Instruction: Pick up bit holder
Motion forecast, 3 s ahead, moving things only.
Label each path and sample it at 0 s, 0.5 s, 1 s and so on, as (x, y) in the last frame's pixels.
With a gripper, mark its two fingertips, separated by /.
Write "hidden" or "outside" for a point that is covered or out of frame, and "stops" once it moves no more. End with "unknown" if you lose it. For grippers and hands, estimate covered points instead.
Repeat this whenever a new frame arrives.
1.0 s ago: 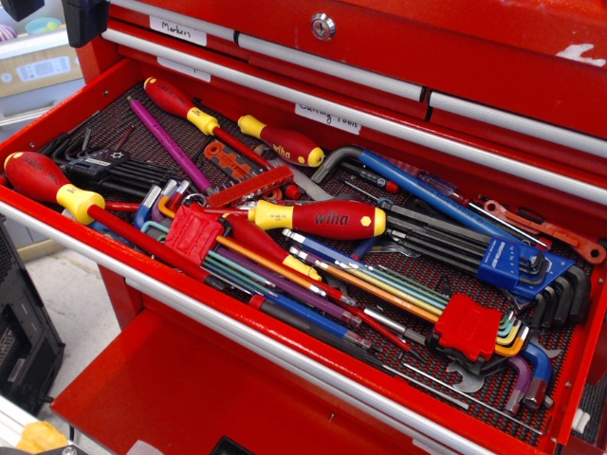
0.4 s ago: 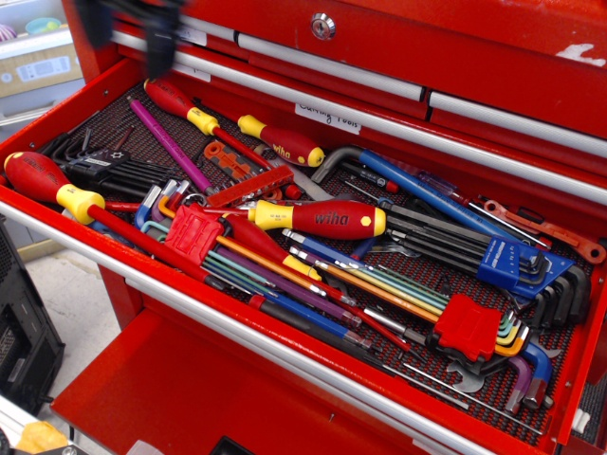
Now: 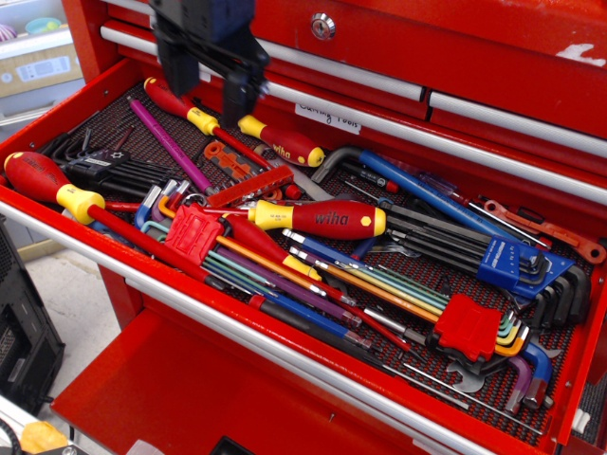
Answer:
red bit holder: (249, 186) (249, 186) (249, 186) (249, 186) (249, 187) (242, 181) (226, 141)
black robot gripper: (183, 92)/(232, 123) (221, 124)/(267, 155) (246, 159)/(285, 190) (252, 172)/(285, 196) (257, 176)/(280, 197) (252, 168)/(272, 189) (232, 119)/(253, 141)

